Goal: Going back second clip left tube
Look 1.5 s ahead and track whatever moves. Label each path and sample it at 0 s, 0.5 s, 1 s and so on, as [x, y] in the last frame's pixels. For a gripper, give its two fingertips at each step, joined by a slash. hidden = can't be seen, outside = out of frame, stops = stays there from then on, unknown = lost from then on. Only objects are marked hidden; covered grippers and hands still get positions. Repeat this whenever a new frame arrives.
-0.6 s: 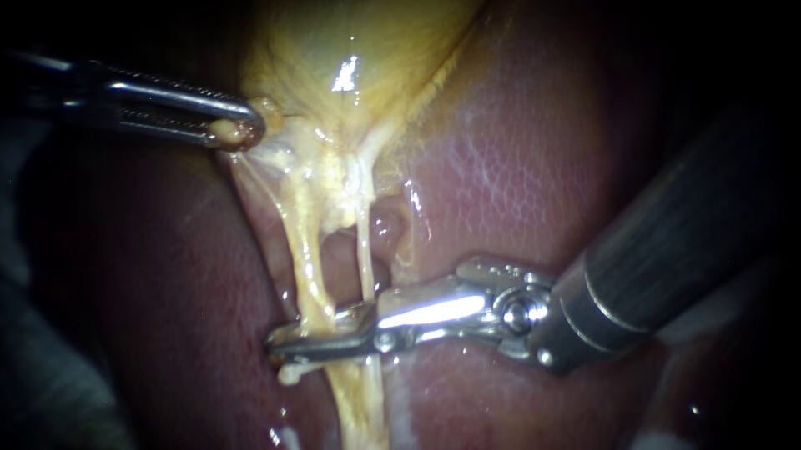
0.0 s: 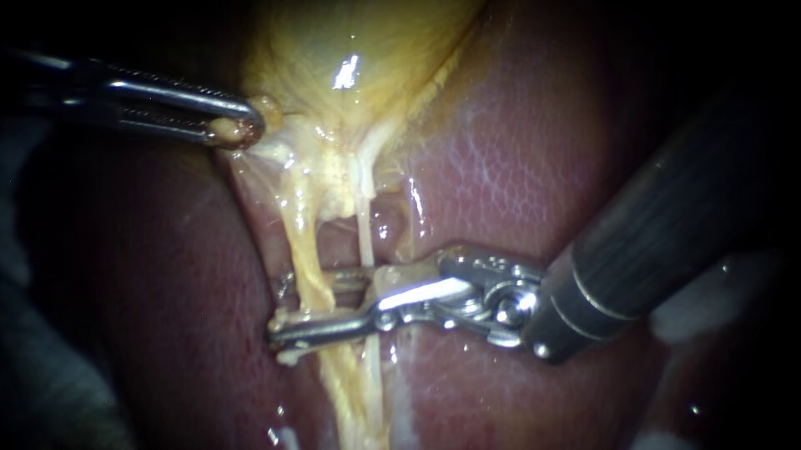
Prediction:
white surgical clip: [315, 324] [314, 321] [324, 323] [341, 328]
left gripper: [262, 120]/[249, 141] [261, 120]/[248, 140] [275, 130]/[262, 150] [298, 147]/[286, 166]
right gripper: [280, 281]/[270, 339] [370, 253]/[366, 328] [435, 228]/[433, 312] [483, 207]/[482, 294]

